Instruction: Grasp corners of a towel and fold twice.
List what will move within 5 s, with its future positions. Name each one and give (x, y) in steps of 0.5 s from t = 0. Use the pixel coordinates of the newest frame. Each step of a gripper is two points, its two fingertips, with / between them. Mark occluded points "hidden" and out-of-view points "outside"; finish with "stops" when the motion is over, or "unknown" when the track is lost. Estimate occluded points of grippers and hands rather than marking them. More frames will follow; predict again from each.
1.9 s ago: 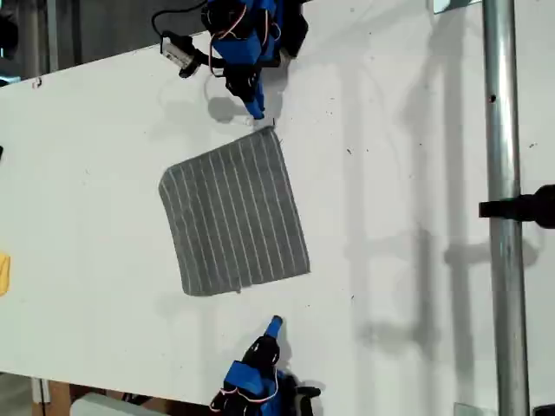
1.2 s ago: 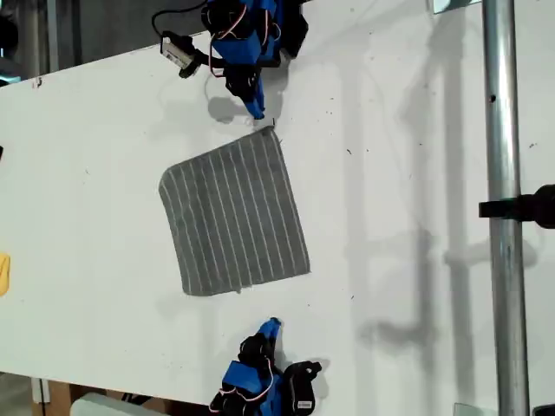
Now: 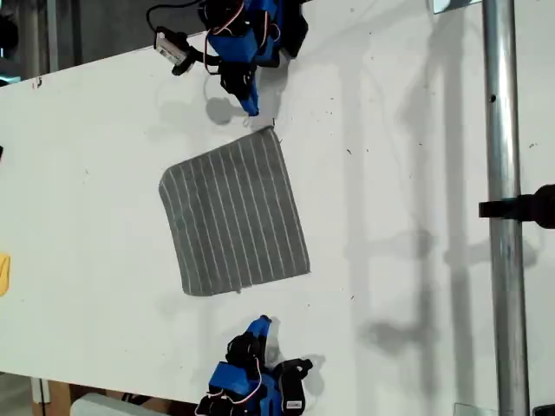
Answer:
gray striped towel: (235, 215) (235, 215) (235, 215) (235, 215) (233, 214) (232, 214) (232, 214) (232, 214) (240, 215) (248, 216) (245, 222)
robot's left gripper: (264, 314)/(264, 314) (265, 287)/(265, 287) (267, 275)/(267, 275) (267, 275)/(267, 275) (268, 276)/(268, 276) (266, 275)/(266, 278) (275, 253)/(268, 270) (298, 255)/(291, 272) (298, 255)/(298, 256) (300, 259)/(299, 260) (287, 285)/(287, 285)
robot's right gripper: (254, 108)/(254, 108) (250, 102)/(250, 103) (237, 106)/(243, 129) (255, 119)/(262, 141) (259, 128)/(262, 137) (258, 134)/(258, 135) (259, 135)/(259, 136) (259, 135)/(259, 136) (256, 139)/(256, 139) (270, 138)/(270, 138) (260, 147)/(260, 148)

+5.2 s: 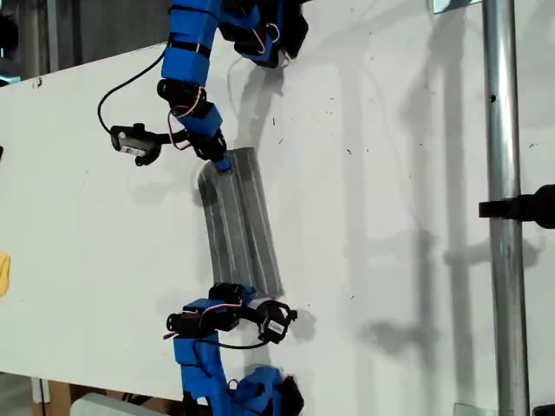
gray striped towel: (241, 225) (206, 229) (217, 227) (216, 223) (216, 219) (215, 218) (215, 218) (215, 218) (219, 218) (238, 162) (245, 180)
robot's left gripper: (255, 291)/(255, 292) (200, 291)/(200, 291) (229, 289)/(229, 290) (250, 292)/(250, 294) (242, 309)/(240, 326) (246, 331)/(246, 336) (288, 324)/(288, 325) stops
robot's right gripper: (226, 154)/(226, 154) (162, 172)/(162, 172) (206, 167)/(206, 167) (224, 162)/(224, 163) (216, 146)/(219, 160) (206, 109)/(205, 133) (231, 98)/(223, 127) (203, 127)/(200, 156) (215, 164)/(215, 169) (223, 104)/(223, 106) (229, 172)/(230, 188)

